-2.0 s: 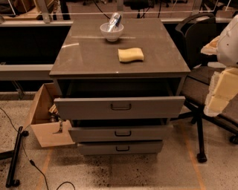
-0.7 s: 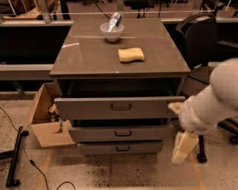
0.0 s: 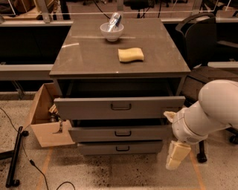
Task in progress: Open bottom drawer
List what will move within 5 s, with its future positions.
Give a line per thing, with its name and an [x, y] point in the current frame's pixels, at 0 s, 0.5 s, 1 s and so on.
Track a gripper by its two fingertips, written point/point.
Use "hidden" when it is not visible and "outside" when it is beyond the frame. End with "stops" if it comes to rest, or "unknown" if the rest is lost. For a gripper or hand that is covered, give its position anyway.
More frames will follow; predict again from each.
robot gripper with yellow fingers: [164, 113]/[169, 168] [160, 125]/[165, 174] [155, 130]/[159, 172] [152, 136]/[157, 175] [151, 140]/[156, 177] [149, 143]/[155, 179] [145, 147]/[151, 181] [142, 151]/[148, 183] [143, 149]/[148, 180] [146, 146]/[151, 176] [152, 141]/[156, 173]

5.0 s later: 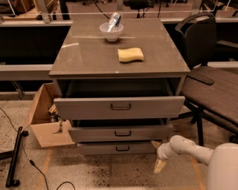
grey drawer with black handle: [120, 148] [120, 148] [120, 148] [120, 148] [120, 148] [120, 148] [120, 149] [121, 154] [121, 157] stops
robot gripper with yellow fingers: [152, 141]/[156, 173] [149, 141]/[153, 171] [146, 141]/[150, 170] [142, 141]/[146, 169] [142, 141]/[145, 168] [141, 141]/[144, 166] [140, 142]/[142, 163] [145, 160]/[145, 168] [147, 162]/[149, 172] [146, 158]/[151, 172] [144, 157]/[147, 166]

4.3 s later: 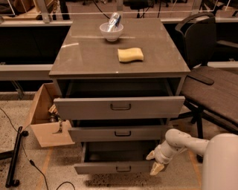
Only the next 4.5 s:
grey drawer with black handle: [121, 158] [121, 158] [121, 158] [121, 158] [121, 158] [121, 158] [121, 158] [121, 160] [121, 164] [122, 168]
robot gripper with yellow fingers: [147, 158]/[152, 174] [145, 157]/[148, 168] [143, 156]/[145, 161] [141, 155]/[142, 157] [138, 154]/[139, 156] [137, 155]/[138, 157] [137, 157]/[138, 159] [137, 161]/[138, 163] [139, 168]/[140, 171] [141, 177]/[142, 180]

